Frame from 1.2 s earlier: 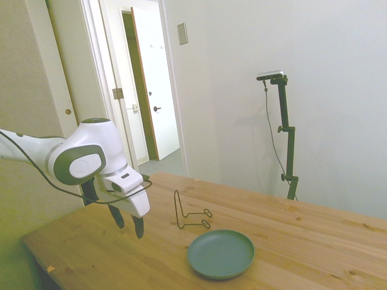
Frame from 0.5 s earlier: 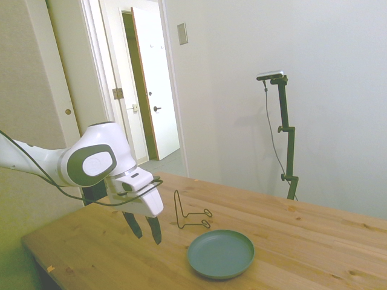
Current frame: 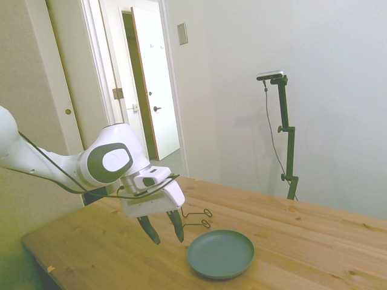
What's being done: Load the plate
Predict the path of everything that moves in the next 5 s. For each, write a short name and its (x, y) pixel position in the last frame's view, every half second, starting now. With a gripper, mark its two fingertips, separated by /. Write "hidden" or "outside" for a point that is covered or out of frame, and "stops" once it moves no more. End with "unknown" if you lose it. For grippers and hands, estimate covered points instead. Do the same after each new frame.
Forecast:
green plate: (221, 254) (221, 254) (220, 255) (220, 255) (220, 255) (220, 255) (220, 255) (224, 254) (231, 254) (236, 253) (232, 235)
gripper: (179, 238)/(158, 239) (201, 240)/(177, 247) (211, 246)/(188, 254) (206, 236)/(184, 245) (198, 239)/(176, 247) (200, 245)/(178, 253) (205, 246)/(184, 255) (206, 244)/(190, 251) (205, 245)/(198, 248) (205, 248)/(205, 248) (201, 226)/(201, 226)

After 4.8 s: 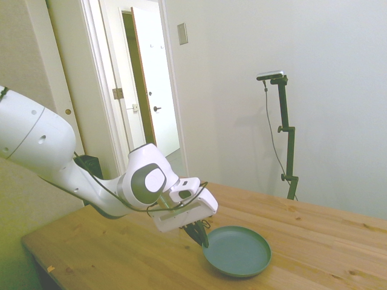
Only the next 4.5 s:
green plate: (237, 251) (224, 210) (201, 189) (193, 185) (186, 186) (184, 189) (182, 193) (183, 196) (186, 199) (187, 200)
gripper: (204, 242)/(204, 242) (194, 198)/(194, 198) (173, 171)/(173, 171) (170, 168)/(170, 168) (167, 168)/(167, 168) (168, 169)/(168, 169) (166, 174)/(166, 174) (169, 179)/(169, 179) (171, 182)/(171, 182) (175, 177)/(169, 175)

